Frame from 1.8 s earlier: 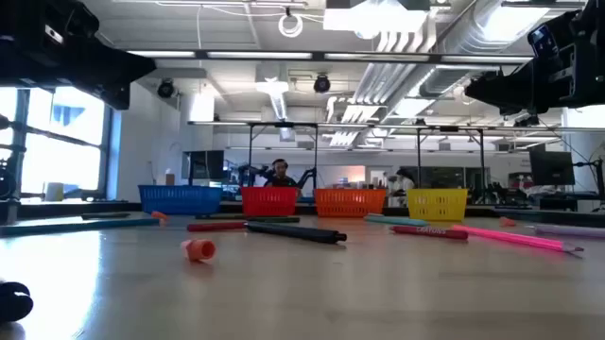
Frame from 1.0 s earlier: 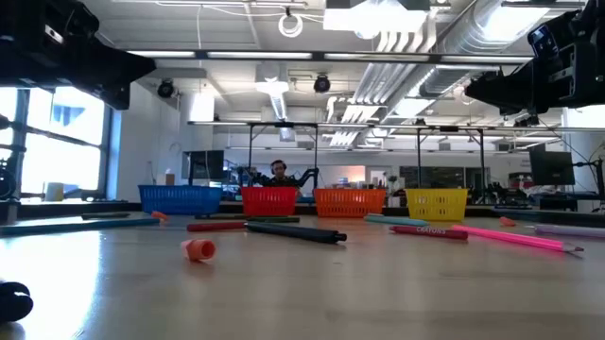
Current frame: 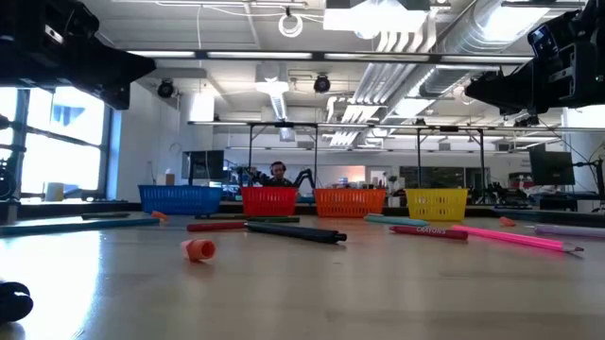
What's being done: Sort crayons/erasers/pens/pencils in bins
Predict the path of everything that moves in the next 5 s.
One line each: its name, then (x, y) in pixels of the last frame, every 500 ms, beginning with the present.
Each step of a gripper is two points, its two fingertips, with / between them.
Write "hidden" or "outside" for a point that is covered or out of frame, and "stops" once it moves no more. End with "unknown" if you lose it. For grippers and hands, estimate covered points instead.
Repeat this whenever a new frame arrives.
pink pencil: (517, 239) (517, 239) (517, 239) (517, 239) (517, 239) (517, 239) (517, 239) (517, 239) (523, 238) (504, 214) (468, 173)
robot's right gripper: (467, 95)/(467, 95) (464, 88)/(464, 88) (468, 29)/(468, 29) (436, 110)/(436, 110) (428, 120)/(428, 120) (456, 158)/(456, 158) (474, 205)/(483, 206) (469, 229)/(485, 229) (474, 233)/(478, 233) (457, 211)/(460, 212) (403, 124)/(406, 125)

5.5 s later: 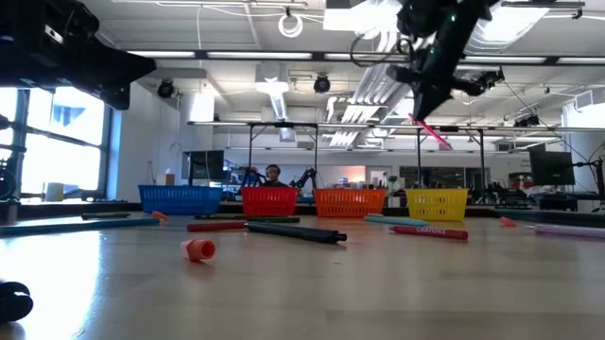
pink pencil: (431, 132) (430, 166) hidden hidden hidden hidden hidden hidden hidden hidden hidden
robot's right gripper: (417, 123)/(419, 123) (429, 157)/(430, 157) (422, 190)/(423, 190) (415, 172)/(424, 172) (431, 175)/(432, 175) (463, 198)/(463, 198) (467, 198)/(467, 198) (470, 198)/(470, 198) (467, 187)/(467, 187) (399, 151)/(399, 151) (352, 113)/(352, 113)

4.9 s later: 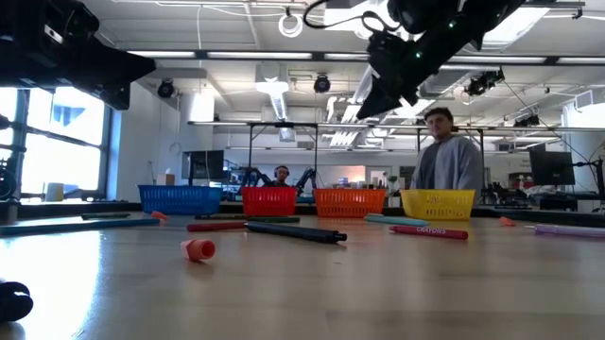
dark green crayon: (105, 215) (105, 215) (105, 215) (105, 215) (105, 215) (105, 215) (105, 215) (103, 215) (110, 212) (128, 195) (175, 181)
robot's left gripper: (155, 64)/(155, 64) (155, 60)/(155, 60) (161, 78)/(161, 78) (174, 104)/(174, 104) (148, 141)/(148, 141) (117, 184)/(120, 184) (105, 208)/(114, 208) (106, 217)/(112, 216) (119, 214)/(120, 214) (129, 198)/(130, 197) (211, 138)/(211, 137)
robot's right gripper: (358, 117)/(358, 117) (306, 129)/(306, 129) (296, 127)/(296, 127) (315, 127)/(315, 127) (346, 123)/(346, 123) stops

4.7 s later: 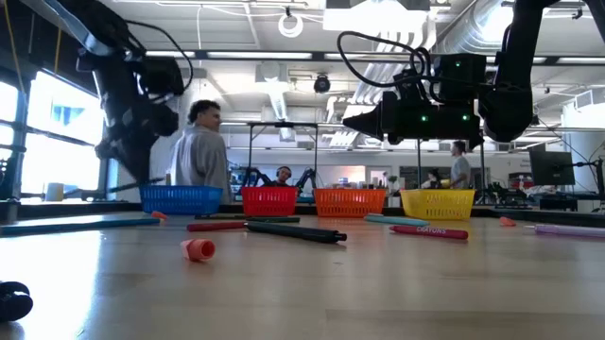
dark green crayon: (136, 185) (201, 178) (267, 171) hidden hidden hidden hidden hidden hidden hidden hidden
robot's left gripper: (149, 179)/(149, 179) (242, 121)/(242, 120) (279, 160)/(279, 160) (286, 192)/(286, 192) (276, 196)/(278, 196) (275, 183)/(279, 182) (276, 137)/(276, 136) (264, 128)/(264, 128) (241, 119)/(241, 119) (236, 123)/(236, 123) (236, 124)/(236, 124)
robot's right gripper: (344, 123)/(344, 123) (344, 124)/(344, 124) (344, 124)/(344, 124) (344, 126)/(344, 126) (344, 126)/(344, 126) (344, 130)/(344, 130) (346, 140)/(346, 140) (362, 147)/(362, 147) (386, 163)/(386, 163) (395, 214)/(404, 214) (400, 224)/(404, 224)

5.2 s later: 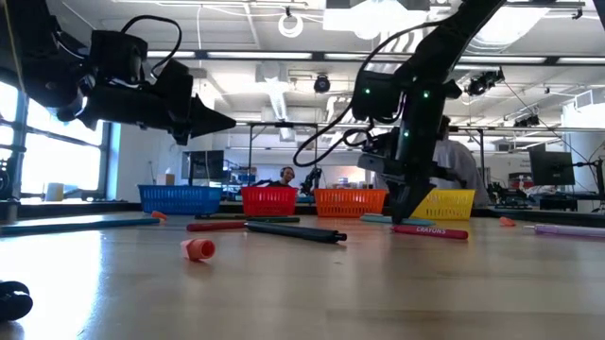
light blue pen: (397, 220) (353, 161) hidden hidden hidden hidden hidden hidden hidden hidden hidden
robot's left gripper: (236, 124)/(236, 124) (236, 124)/(236, 124) (236, 124)/(236, 124) (236, 124)/(236, 124) (236, 124)/(236, 124) (236, 124)/(236, 124) (236, 124)/(236, 124) (253, 106)/(253, 106) (228, 147)/(228, 147) (177, 179)/(177, 179) (162, 208)/(162, 208)
robot's right gripper: (401, 224)/(403, 224) (352, 160)/(353, 160) (340, 165)/(341, 165) (345, 195)/(346, 195) (347, 199)/(348, 198) (349, 197)/(354, 196) (345, 145)/(346, 145) (357, 131)/(357, 131) (358, 124)/(358, 124) stops

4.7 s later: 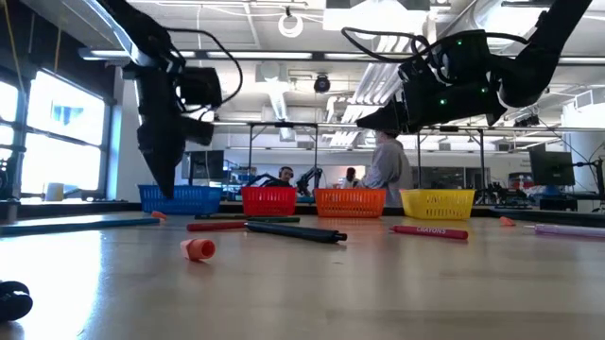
orange eraser cap: (159, 215) (159, 215) (159, 215) (159, 215) (154, 198) (163, 170) (180, 147) hidden hidden hidden hidden
robot's left gripper: (168, 199)/(168, 199) (157, 208)/(156, 207) (145, 206)/(143, 205) (155, 216)/(154, 215) (149, 215)/(149, 215) (165, 156)/(165, 156) (179, 172)/(179, 172) (183, 199)/(183, 199) (184, 199)/(184, 200) (184, 199)/(185, 200) (207, 175)/(207, 175)

